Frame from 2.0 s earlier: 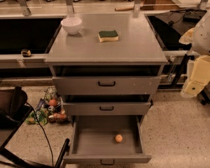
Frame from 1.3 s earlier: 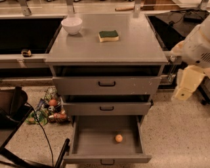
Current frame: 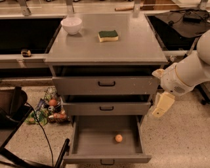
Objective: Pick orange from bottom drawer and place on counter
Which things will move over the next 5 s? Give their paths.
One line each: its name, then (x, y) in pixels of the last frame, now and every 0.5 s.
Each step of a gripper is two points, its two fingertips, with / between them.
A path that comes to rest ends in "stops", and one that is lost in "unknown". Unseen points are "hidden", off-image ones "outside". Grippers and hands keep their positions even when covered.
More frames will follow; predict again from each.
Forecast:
robot gripper: (153, 73)/(154, 116) (146, 83)/(150, 125) (140, 92)/(146, 134) (135, 97)/(139, 137) (131, 102)/(132, 140) (127, 110)/(126, 146) (125, 114)/(123, 149) (125, 115)/(124, 149) (128, 119)/(127, 151) (130, 123)/(128, 152) (128, 124)/(125, 150)

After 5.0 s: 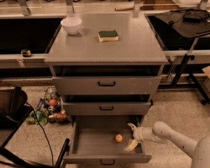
orange: (119, 138) (119, 138) (119, 138) (119, 138) (119, 138) (118, 138) (118, 138) (120, 135) (121, 134) (124, 134) (126, 134)
robot gripper: (128, 124)/(125, 150) (127, 124)/(124, 150) (126, 125)/(122, 150) (124, 125)/(119, 149) (121, 128)/(116, 146) (119, 132)/(116, 143) (117, 134)/(115, 142) (120, 131)/(119, 140) (120, 129)/(120, 138) (122, 129)/(122, 139) (124, 128)/(125, 139)

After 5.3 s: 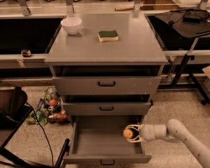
orange: (128, 134) (128, 135) (131, 131) (137, 121) (145, 105) (143, 101) (137, 85) (131, 67) (129, 55) (127, 42) (124, 38)
robot gripper: (126, 128)/(127, 139) (126, 129)/(127, 141) (128, 125)/(130, 137) (133, 115)/(136, 128) (140, 99)/(145, 113) (137, 95)/(143, 108) (131, 80)/(137, 93) (125, 61)/(131, 76) (124, 48)/(128, 63) (123, 35)/(125, 50) (121, 30)/(122, 45)

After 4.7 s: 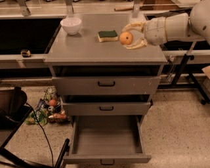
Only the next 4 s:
orange: (126, 38) (123, 37) (120, 36) (118, 37) (117, 39) (116, 42) (116, 43) stops
robot gripper: (122, 31)/(124, 46) (120, 30)/(120, 44) (118, 29)/(117, 42) (117, 30)/(114, 42) (116, 33)/(113, 44) (116, 37)/(112, 46) (116, 38)/(113, 47) (117, 37)/(114, 49) (120, 34)/(114, 53)

